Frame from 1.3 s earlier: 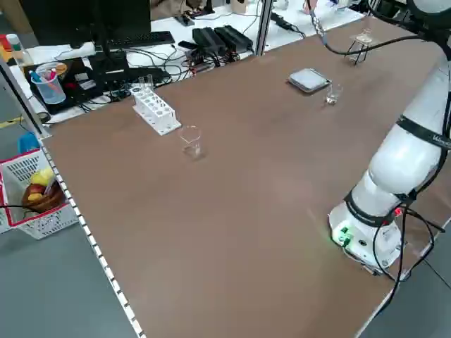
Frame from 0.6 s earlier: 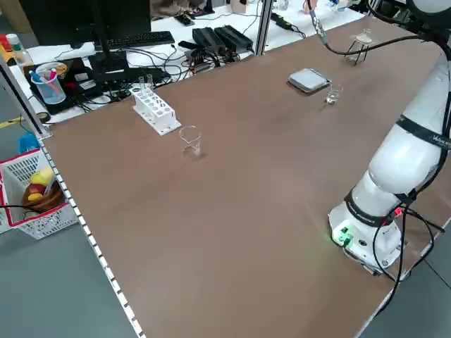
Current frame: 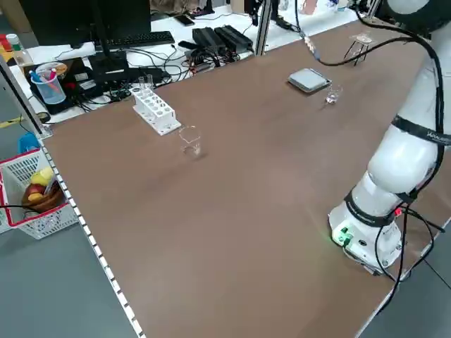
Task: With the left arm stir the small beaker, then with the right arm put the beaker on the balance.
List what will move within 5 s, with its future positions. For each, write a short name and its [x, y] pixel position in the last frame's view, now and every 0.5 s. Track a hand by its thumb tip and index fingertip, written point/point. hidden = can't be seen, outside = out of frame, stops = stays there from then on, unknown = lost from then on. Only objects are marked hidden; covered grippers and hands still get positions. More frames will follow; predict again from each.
left robot hand: [257, 19]/[254, 25] [271, 29]/[268, 35] [284, 38]/[282, 45] [298, 49]/[297, 56] [314, 63]/[312, 70] [330, 78]/[328, 84] [331, 82]/[328, 88] stops

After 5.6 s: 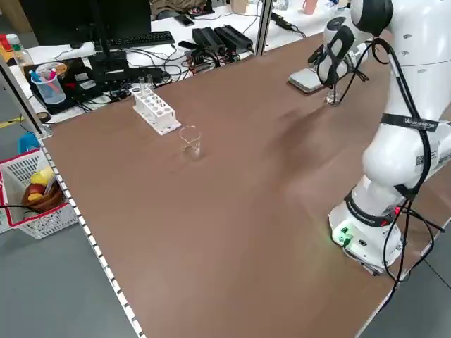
glass stirring rod: [331, 90] [331, 90] [332, 90] [333, 89] [334, 85] [335, 80] [337, 78] [339, 77] [341, 77] [339, 80] [337, 83]
left robot hand: [332, 84]/[330, 87] [332, 84]/[330, 86] [333, 83]/[331, 85] [335, 82]/[333, 83] [336, 78]/[335, 79] [337, 73]/[336, 74] [340, 72]/[339, 72] [343, 71]/[342, 72] [346, 72]/[343, 72] [343, 74]/[341, 74] [341, 76]/[339, 76]

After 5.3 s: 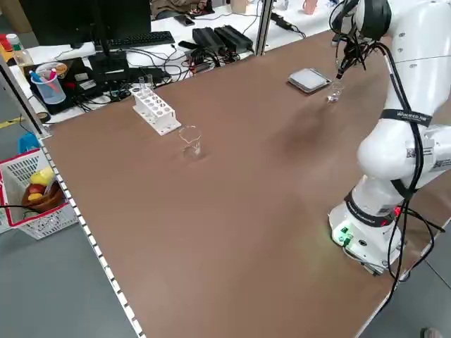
glass stirring rod: [336, 84] [336, 84] [336, 84] [336, 84] [336, 84] [336, 83] [335, 83] [336, 83] [338, 84] [336, 82] [339, 75]
left robot hand: [340, 77]/[338, 77] [340, 76]/[338, 76] [340, 76]/[338, 76] [341, 75]/[338, 75] [341, 75]/[338, 75] [340, 75]/[338, 74] [339, 74]/[337, 73] [341, 74]/[339, 73] [345, 76]/[343, 75] [342, 73]/[340, 73] [344, 67]/[342, 66]

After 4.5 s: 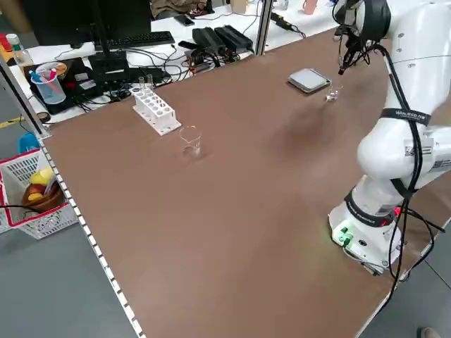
glass stirring rod: [336, 82] [339, 75] [341, 68] [312, 64] [275, 61] [239, 75] [202, 103] [188, 118] [190, 127] [190, 134] [189, 139]
left robot hand: [342, 73]/[340, 73] [344, 67]/[342, 66] [346, 60]/[344, 59] [316, 55]/[313, 55] [278, 51]/[275, 51] [239, 66]/[237, 66] [199, 93]/[201, 92] [184, 109]/[186, 107] [184, 118]/[187, 115] [184, 126]/[187, 122] [182, 131]/[186, 128]

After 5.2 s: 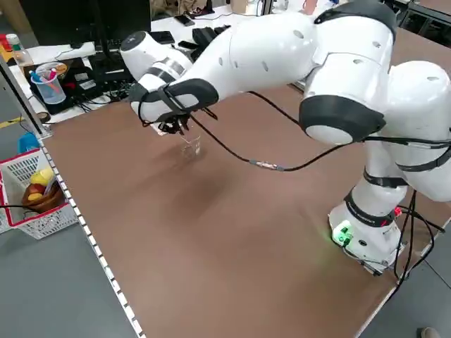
left robot hand: [181, 134]/[186, 130] [180, 135]/[186, 130] [179, 136]/[186, 130] [175, 132]/[183, 126] [179, 107]/[188, 102] [184, 91]/[194, 86] [186, 87]/[197, 82] [188, 83]/[199, 78] [190, 79]/[201, 75] [192, 75]/[203, 71] [194, 71]/[206, 67]

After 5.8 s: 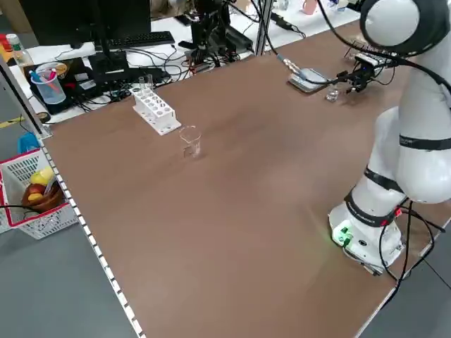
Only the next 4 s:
small glass beaker: [333, 92] [333, 92] [333, 92] [334, 92] [335, 92] [332, 81] [329, 70] [324, 66] [317, 66]
left robot hand: [197, 65]/[209, 61] [207, 50]/[224, 47] [217, 37]/[238, 34] [227, 28]/[247, 24] [237, 19]/[256, 14] [241, 17]/[260, 12] [244, 15]/[264, 9] stops
right robot hand: [347, 92]/[332, 82] [347, 93]/[332, 84] [345, 94]/[331, 85] [342, 94]/[330, 86] [339, 94]/[329, 87] [337, 81]/[327, 75] [334, 69]/[324, 63] [329, 64]/[320, 59] [321, 65]/[313, 59]

